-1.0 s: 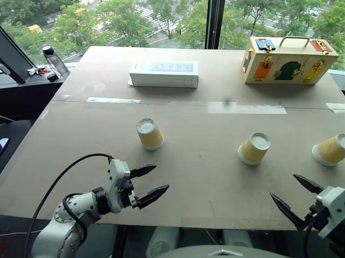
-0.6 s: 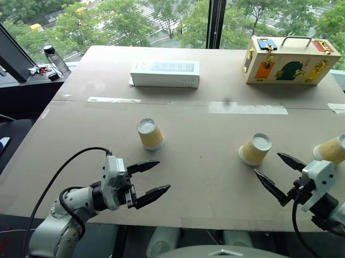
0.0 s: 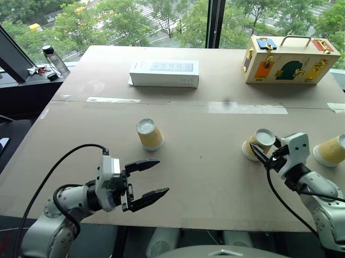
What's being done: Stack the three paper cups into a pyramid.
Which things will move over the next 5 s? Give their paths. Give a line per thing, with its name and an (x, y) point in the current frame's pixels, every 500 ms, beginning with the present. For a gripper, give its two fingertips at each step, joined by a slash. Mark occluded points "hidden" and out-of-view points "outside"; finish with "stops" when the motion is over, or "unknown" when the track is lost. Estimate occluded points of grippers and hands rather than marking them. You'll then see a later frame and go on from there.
yellow ribbed paper cup: (258, 145) (250, 132) (244, 132) stops
yellow ribbed paper cup: (150, 134) (150, 134) (150, 134) (150, 134) (160, 135) (194, 133) (217, 134) (222, 134) stops
yellow ribbed paper cup: (330, 150) (330, 150) (330, 150) (330, 150) (330, 150) (330, 150) (330, 150) (330, 149) (329, 149) (328, 148) (303, 137)
left gripper: (160, 161)/(169, 189) (156, 160)/(167, 185) (137, 154)/(153, 173) (126, 127)/(143, 139) (152, 125)/(163, 135) (192, 120)/(200, 132) (217, 122)/(224, 135) (219, 128)/(224, 145) (208, 138)/(211, 161) (198, 147)/(198, 177) (186, 144)/(190, 171)
right gripper: (266, 134)/(250, 143) (256, 121)/(242, 130) (251, 119)/(233, 133) (254, 144)/(240, 172) (255, 149)/(238, 178) (268, 155)/(247, 180) (285, 164)/(259, 186) (298, 159)/(276, 177) (314, 147)/(300, 159) (330, 134)/(323, 142) (304, 122)/(296, 131)

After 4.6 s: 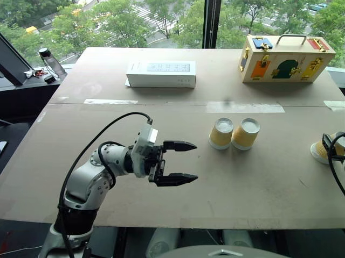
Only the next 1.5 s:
yellow ribbed paper cup: (329, 148) (296, 135) (263, 121) (244, 113)
left gripper: (197, 147)/(198, 177) (183, 143)/(187, 169) (169, 138)/(176, 162) (159, 139)/(168, 162)
right gripper: (329, 135)/(322, 141) (298, 119)/(290, 128) (266, 103)/(257, 115) (247, 93)/(237, 108)

